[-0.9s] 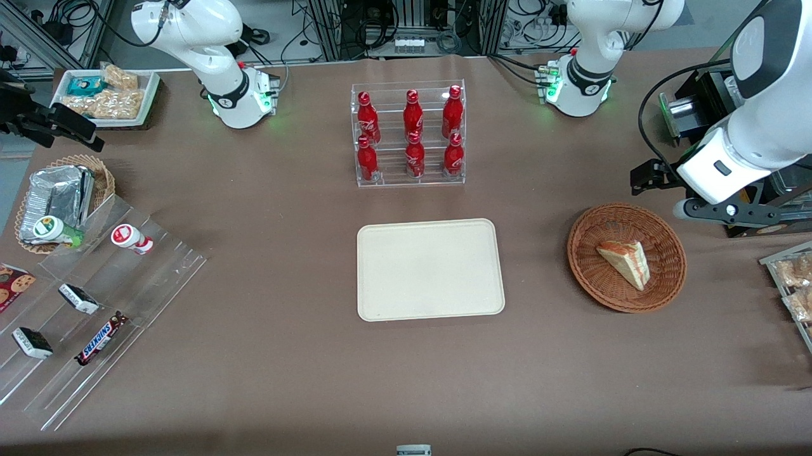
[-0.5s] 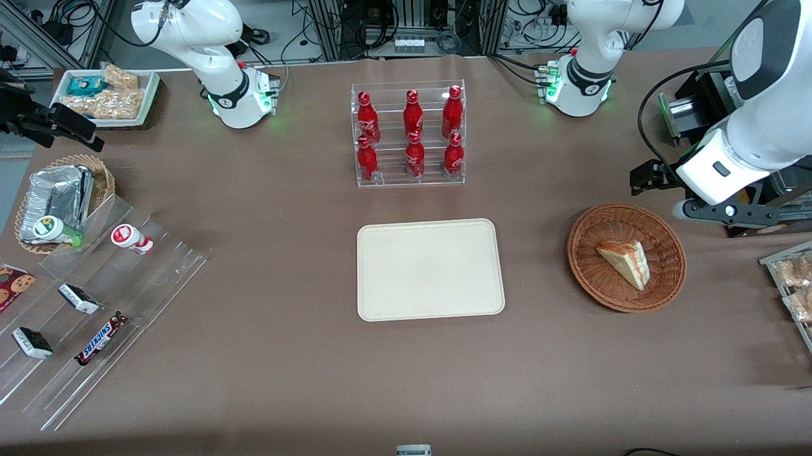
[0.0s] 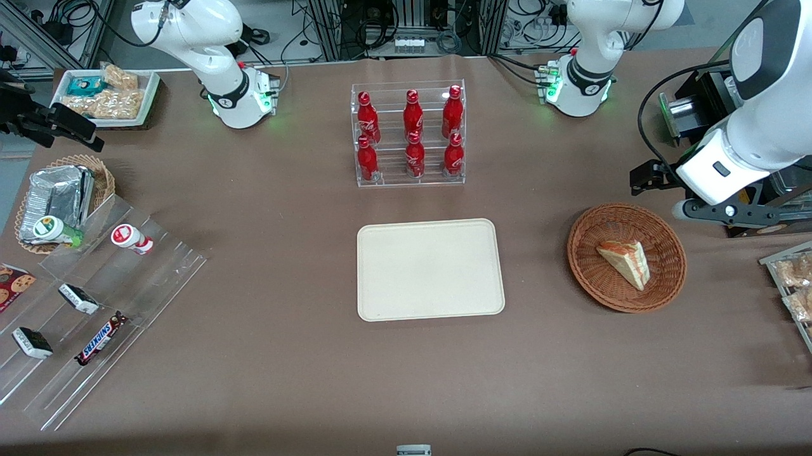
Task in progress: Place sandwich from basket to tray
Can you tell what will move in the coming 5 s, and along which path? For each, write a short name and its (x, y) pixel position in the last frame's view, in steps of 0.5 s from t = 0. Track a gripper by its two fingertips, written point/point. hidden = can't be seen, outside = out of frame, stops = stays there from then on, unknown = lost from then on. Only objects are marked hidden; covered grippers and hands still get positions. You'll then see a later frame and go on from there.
wedge sandwich: (625, 262) (625, 262) (625, 262) (625, 262) (625, 262) (625, 262) (625, 262) (583, 266) (521, 272) (449, 281) (423, 274)
gripper: (635, 191)/(685, 196) (632, 188)/(680, 193) (640, 204)/(684, 204) (642, 227)/(682, 223) (639, 256)/(664, 232) (630, 268)/(646, 239) (621, 265)/(629, 247) (616, 262)/(620, 255) (525, 261)/(530, 257) (441, 270)/(446, 268) (420, 262)/(425, 261)

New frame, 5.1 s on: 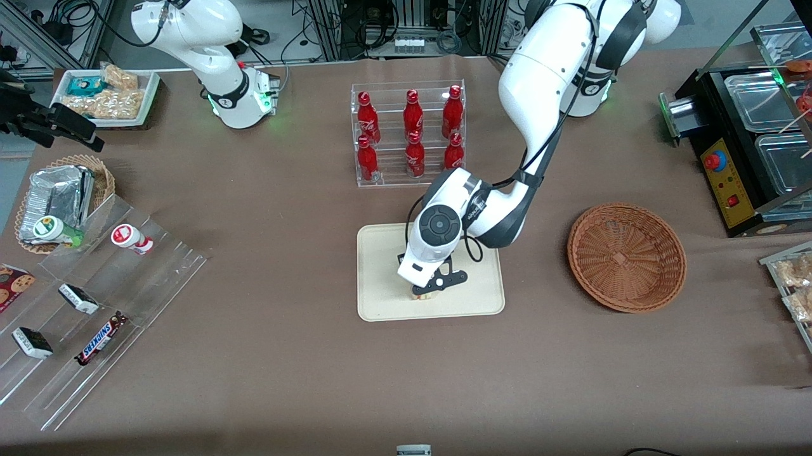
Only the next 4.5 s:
gripper: (420, 261)/(425, 260) (416, 261)/(431, 257) (398, 258)/(436, 249) (457, 257)/(497, 244) (555, 254)/(596, 244) (640, 215)/(685, 211) (688, 197)/(737, 197) (672, 198)/(722, 199) (665, 179)/(718, 182) (665, 176)/(718, 180)

